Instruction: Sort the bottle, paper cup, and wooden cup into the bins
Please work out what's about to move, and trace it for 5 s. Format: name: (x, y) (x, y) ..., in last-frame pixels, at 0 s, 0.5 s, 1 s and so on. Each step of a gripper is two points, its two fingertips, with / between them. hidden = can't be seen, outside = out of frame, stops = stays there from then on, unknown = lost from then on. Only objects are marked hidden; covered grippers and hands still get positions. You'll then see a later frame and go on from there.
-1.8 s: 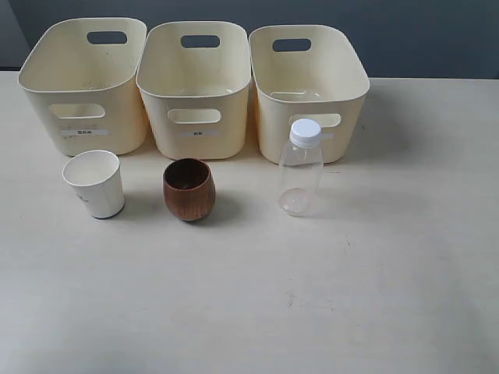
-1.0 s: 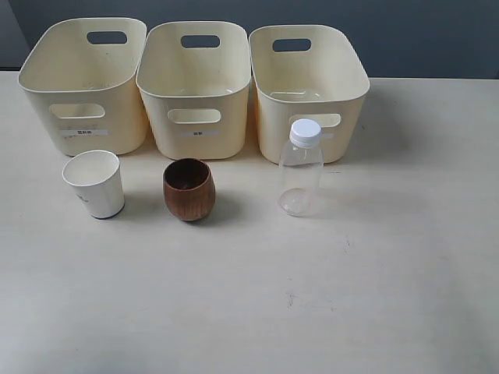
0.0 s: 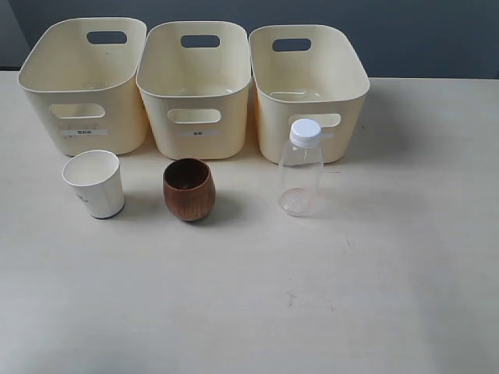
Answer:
clear plastic bottle with white cap: (300, 168) (300, 168) (300, 168) (300, 168) (300, 168) (300, 168) (300, 168) (300, 168) (301, 167) (297, 148) (241, 81)
black robot gripper: outside outside outside outside (287, 67)/(281, 39) (304, 130)/(294, 103) (306, 153)/(274, 131) (302, 162)/(277, 143) (293, 150)/(283, 131) (277, 130)/(281, 111) (223, 64)/(228, 50)

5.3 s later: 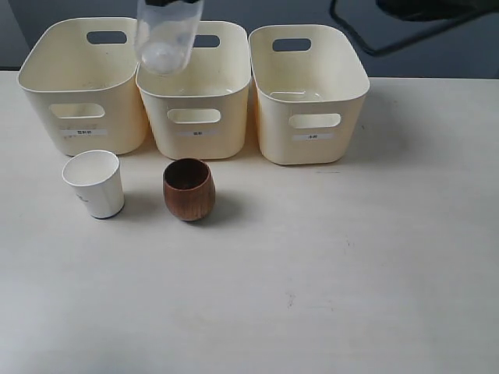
clear plastic bottle with white cap: (169, 22) (92, 17) (95, 51) (97, 55) (93, 78) (87, 106) (86, 111) (86, 111) hidden hidden (86, 111)
white paper cup: (94, 184) (94, 184) (94, 184) (94, 184) (94, 184) (94, 184) (94, 184) (94, 184) (94, 184) (97, 183) (100, 175)
black robot gripper: (148, 1)/(160, 0) (51, 5)/(69, 0) (57, 54)/(67, 19) (60, 58)/(71, 25) (40, 45)/(44, 15) (14, 27)/(9, 3) (45, 104)/(29, 77) (89, 205)/(63, 174) (97, 226)/(69, 195) (97, 226)/(74, 191) (96, 225)/(80, 182)

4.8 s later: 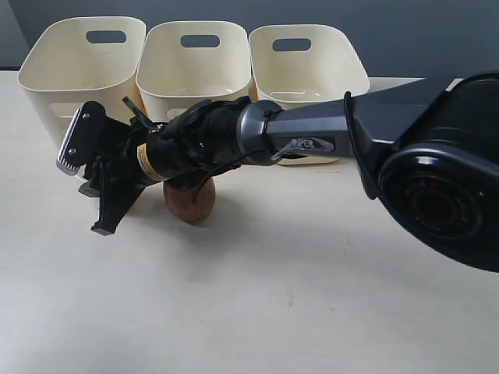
white paper cup: (102, 181) (97, 167) (95, 48) (169, 38) (200, 54) (197, 82) (189, 107) stops
black robot gripper: (100, 231)/(83, 190) (91, 216)/(76, 170) (75, 108)/(76, 44) (130, 74)/(149, 28) (155, 81)/(181, 44) (156, 96)/(180, 59) (156, 96)/(175, 59) (155, 140)/(156, 103) (151, 197)/(137, 169) (160, 219)/(148, 191) (165, 222)/(157, 190)

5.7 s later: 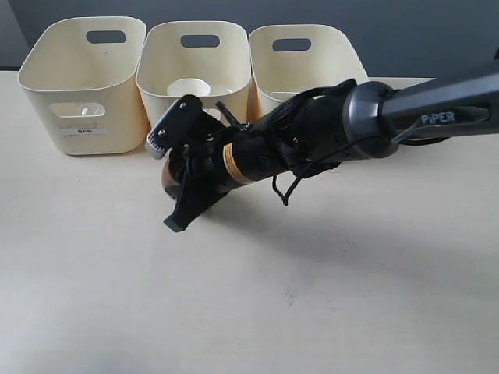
brown wooden cup: (186, 174) (203, 37) (296, 11) (304, 76) (302, 108) (306, 114) (311, 111) stops
black robot gripper: (172, 226)/(169, 189) (175, 108)/(180, 54) (247, 56)/(270, 19) (260, 104)/(281, 73) (262, 105)/(278, 75) (274, 79)/(296, 51) (343, 76)/(367, 42) outside outside outside outside

